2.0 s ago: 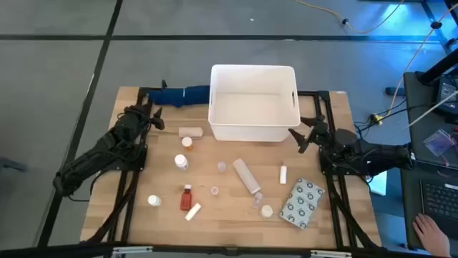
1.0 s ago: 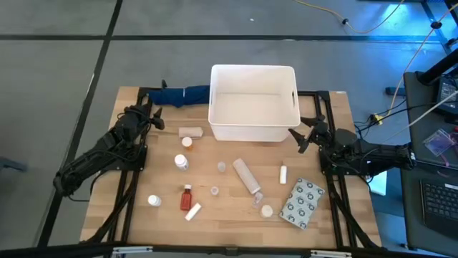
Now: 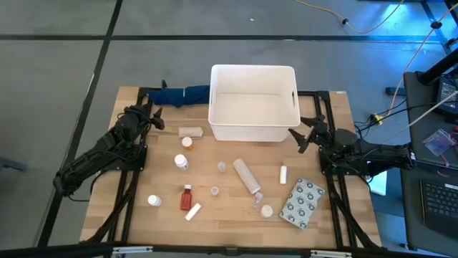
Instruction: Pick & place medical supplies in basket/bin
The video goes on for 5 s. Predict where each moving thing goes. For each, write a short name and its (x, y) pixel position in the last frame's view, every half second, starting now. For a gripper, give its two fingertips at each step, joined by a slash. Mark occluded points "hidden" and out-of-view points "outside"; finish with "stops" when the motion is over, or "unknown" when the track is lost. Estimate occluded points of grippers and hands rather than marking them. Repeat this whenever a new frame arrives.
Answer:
long beige bandage roll: (246, 176) (246, 176) (246, 176) (246, 176) (246, 176) (246, 176) (246, 176) (246, 174) (248, 160) (251, 126) (252, 99)
robot's right gripper: (289, 128)/(297, 117) (290, 126)/(295, 119) (302, 118)/(303, 110) (278, 120)/(284, 106) (247, 160)/(259, 150) (243, 180)/(255, 171) (238, 182)/(249, 173) (242, 179)/(247, 175) (238, 161)/(242, 158) (252, 92)/(257, 91) (248, 100)/(253, 100)

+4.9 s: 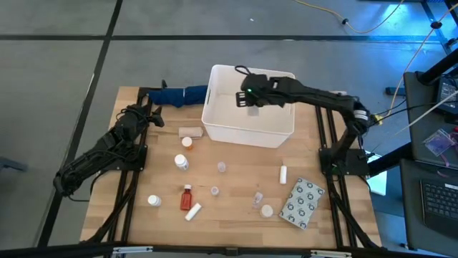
long beige bandage roll: (253, 98) (254, 102) (260, 104) stops
robot's left gripper: (151, 105)/(162, 107) (151, 105)/(162, 107) (151, 105)/(162, 107) (151, 105)/(162, 107) (151, 105)/(162, 107) (151, 106)/(162, 107) (151, 106)/(161, 106) (152, 106)/(161, 106) (169, 104)/(176, 110) (180, 111)/(186, 120) (184, 126)/(184, 135)
robot's right gripper: (249, 99)/(253, 98) (252, 104)/(256, 104) (261, 103)/(265, 103) (258, 102)/(267, 101) (257, 100)/(269, 99) (246, 87)/(258, 82) (233, 125)/(240, 110) (256, 143)/(262, 128) stops

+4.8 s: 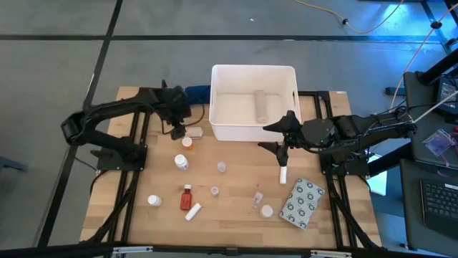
medium beige bandage roll: (190, 133) (190, 133) (192, 132) (191, 128) (188, 117) (192, 114) (207, 120) (222, 126) (237, 115) (252, 101) (264, 91)
robot's left gripper: (184, 124)/(186, 132) (184, 126)/(183, 136) (185, 130)/(184, 139) (185, 132)/(185, 138) (180, 125)/(180, 128) (185, 108)/(185, 110) (207, 117)/(206, 120) (223, 134)/(222, 136) (224, 127)/(222, 134) (198, 102)/(200, 112) (192, 106)/(195, 114)
robot's right gripper: (258, 143)/(263, 128) (259, 144)/(264, 129) (259, 144)/(264, 130) (260, 145)/(265, 131) (260, 145)/(265, 131) (250, 139)/(256, 124) (222, 130)/(226, 114) (219, 132)/(221, 116) (220, 126)/(221, 121) (245, 94)/(248, 91) (261, 87)/(266, 87)

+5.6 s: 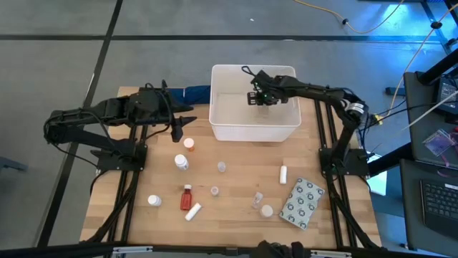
medium beige bandage roll: (263, 102) (261, 103) (260, 103) (247, 107) (234, 110) (227, 112) stops
robot's left gripper: (194, 110)/(197, 118) (193, 111)/(196, 118) (192, 111)/(195, 119) (192, 111)/(195, 119) (193, 112)/(195, 121) (194, 115)/(195, 124) (193, 121)/(193, 130) (192, 129)/(192, 137) stops
robot's right gripper: (260, 101)/(265, 101) (258, 102)/(264, 102) (254, 100)/(265, 101) (251, 93)/(263, 91) (242, 88)/(254, 81) (227, 135)/(237, 122) (247, 172)/(261, 162) (266, 200)/(275, 186) (263, 215)/(271, 201) (264, 217)/(271, 204) (264, 220)/(270, 208)

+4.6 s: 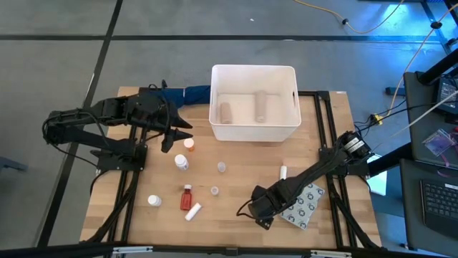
robot's left gripper: (192, 128)/(193, 136) (192, 127)/(193, 135) (192, 126)/(193, 134) (190, 124)/(190, 133) (184, 113)/(185, 122) (183, 109)/(185, 118) stops
robot's right gripper: (265, 217)/(272, 204) (265, 220)/(270, 209) (260, 219)/(262, 213) (246, 186)/(249, 181) (239, 110)/(243, 106) (250, 96)/(253, 93) (247, 100)/(250, 97) (246, 100)/(250, 97) (243, 102)/(252, 96) (243, 98)/(253, 91) (242, 91)/(253, 84)

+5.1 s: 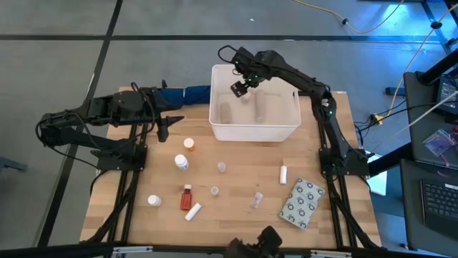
grey patterned flat pack: (302, 204) (302, 204) (302, 204) (302, 204) (302, 204) (302, 204) (302, 204) (302, 204) (302, 204) (302, 204) (282, 202)
robot's left gripper: (182, 109)/(184, 117) (182, 112)/(184, 121) (184, 126)/(183, 135) (194, 147)/(190, 158) (203, 166)/(202, 175) (199, 166)/(201, 175) (196, 161)/(198, 169) (198, 168)/(200, 176) (214, 172)/(216, 180) stops
robot's right gripper: (241, 90)/(252, 83) (233, 97)/(243, 87) (224, 138)/(231, 125) (233, 173)/(238, 157) (258, 196)/(261, 179) (263, 205)/(266, 189) (256, 208)/(260, 192) (263, 210)/(273, 199) (300, 206)/(311, 195) (302, 207)/(309, 195) (283, 204)/(290, 193)

